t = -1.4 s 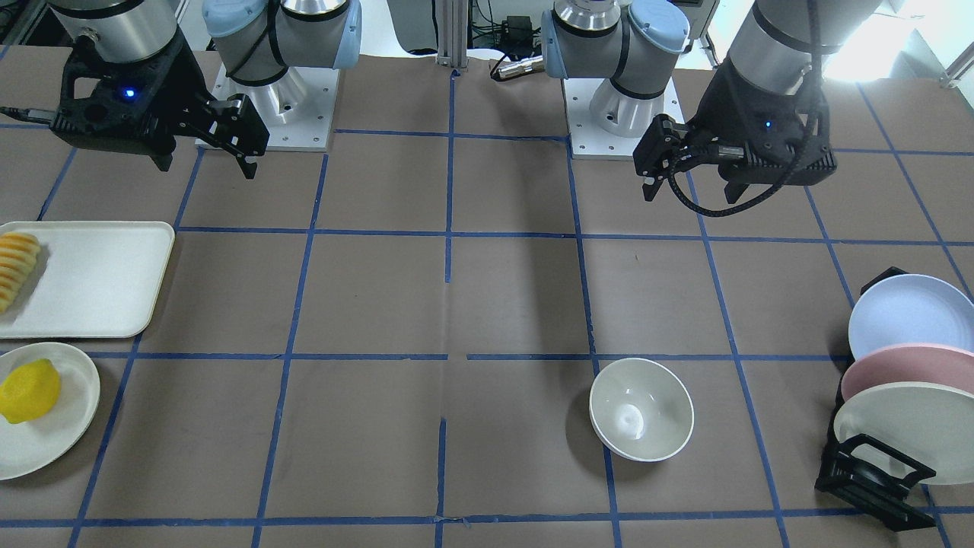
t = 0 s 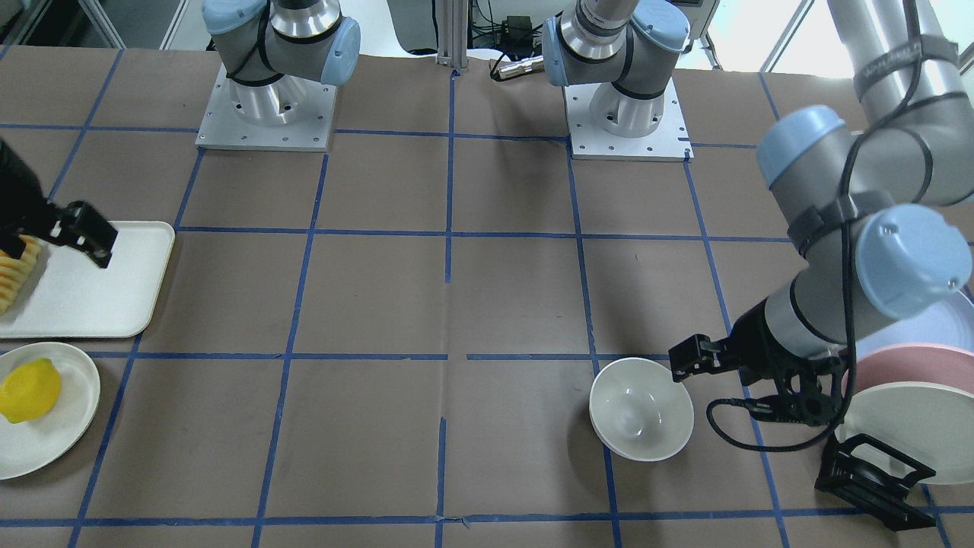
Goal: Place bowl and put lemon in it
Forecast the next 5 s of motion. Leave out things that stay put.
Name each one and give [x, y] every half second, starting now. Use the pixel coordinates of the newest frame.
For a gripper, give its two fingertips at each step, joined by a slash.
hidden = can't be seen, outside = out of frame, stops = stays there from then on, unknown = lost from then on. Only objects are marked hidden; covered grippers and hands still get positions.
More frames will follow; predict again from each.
white bowl: [641, 409] [641, 409] [640, 409] [635, 405] [600, 393] [523, 372] [447, 352] stops
yellow lemon: [29, 390] [29, 390] [29, 390] [29, 388] [49, 377] [97, 355] [144, 332] [228, 325] [312, 336] [396, 350] [450, 361]
robot's left gripper: [739, 402]/[680, 398] [716, 417]/[662, 413] [699, 417]/[663, 414] [673, 414]/[673, 414] [641, 402]/[641, 402] [518, 363]/[518, 363] [488, 355]/[488, 355] [530, 353]/[505, 352] [653, 298]/[587, 293] [713, 224]/[640, 217] [719, 212]/[645, 207]
robot's right gripper: [72, 295]/outside [38, 358]/outside [53, 389]/outside [64, 396]/[4, 399] [51, 385]/[6, 386] [70, 360]/[23, 357] [166, 346]/[120, 339] [267, 341]/[223, 333] [361, 346]/[318, 338] [456, 352]/[414, 347] [467, 360]/[428, 355]

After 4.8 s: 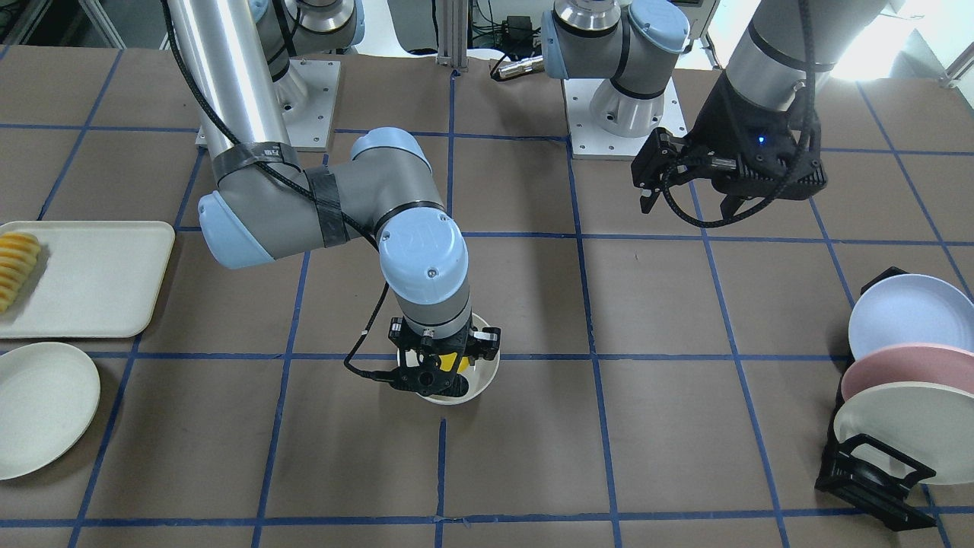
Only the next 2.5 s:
robot's right gripper: [468, 357]/[429, 352] [467, 370]/[429, 365] [467, 370]/[425, 364] [463, 351]/[404, 341] [355, 290]/[285, 278] [255, 238]/[179, 228]

